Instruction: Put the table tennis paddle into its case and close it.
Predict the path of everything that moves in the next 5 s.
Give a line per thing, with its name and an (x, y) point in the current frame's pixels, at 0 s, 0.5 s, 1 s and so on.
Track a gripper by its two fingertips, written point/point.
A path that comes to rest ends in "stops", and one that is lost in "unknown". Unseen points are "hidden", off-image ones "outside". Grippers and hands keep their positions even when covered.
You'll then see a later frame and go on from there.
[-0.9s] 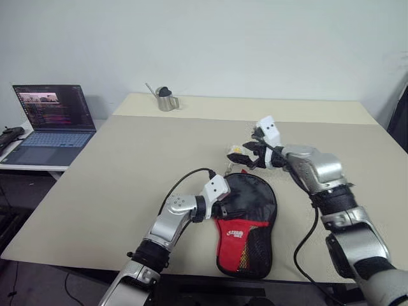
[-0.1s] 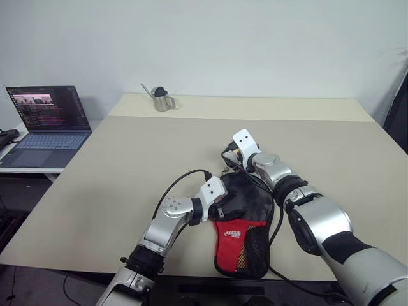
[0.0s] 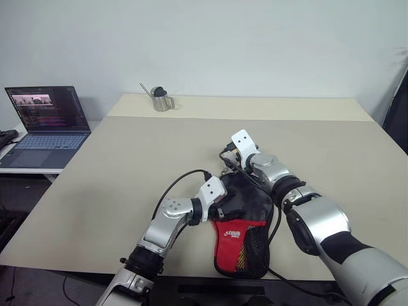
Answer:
red and black paddle case: (243, 223) (244, 223) (246, 223) (247, 223) (250, 223) (252, 222) (254, 222) (254, 224) (255, 224) (259, 226) (262, 228)
white plush zipper charm: (234, 155) (243, 157) (252, 160) (263, 163) (281, 171) (296, 188) (302, 210) (301, 212) (303, 219) (308, 242) (302, 278)
left gripper: (235, 194)/(245, 213) (237, 194)/(247, 213) (238, 193)/(248, 213) (240, 193)/(251, 214) (241, 191)/(252, 210) (243, 190)/(254, 207) (244, 188)/(254, 205) (259, 197)/(266, 220) (265, 197)/(270, 220) (272, 199)/(278, 222) (276, 202)/(282, 226)
right gripper: (232, 153)/(228, 159) (241, 156)/(237, 161) (250, 158)/(247, 162) (261, 161)/(258, 164) (280, 170)/(278, 174) (297, 187)/(296, 192) (305, 207)/(304, 212) (305, 208)/(305, 214) (307, 216)/(306, 222) (311, 239)/(310, 246) (306, 276)/(305, 283)

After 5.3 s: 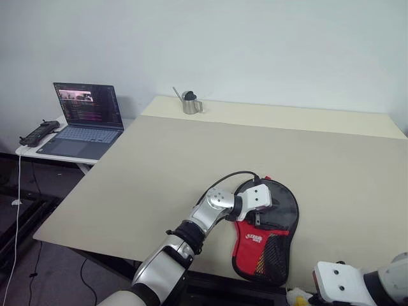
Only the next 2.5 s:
white plush zipper charm: (299, 300) (294, 293) (265, 298) (261, 300) (263, 301) (266, 302)
left gripper: (279, 203)/(284, 228) (280, 203)/(286, 228) (280, 203)/(287, 228) (250, 196)/(259, 218) (213, 186)/(225, 205) (182, 178)/(198, 194)
right gripper: (303, 298)/(302, 305) (295, 284)/(296, 305) (284, 246)/(288, 273) (287, 214)/(287, 236) (292, 183)/(288, 200) (296, 159)/(288, 171)

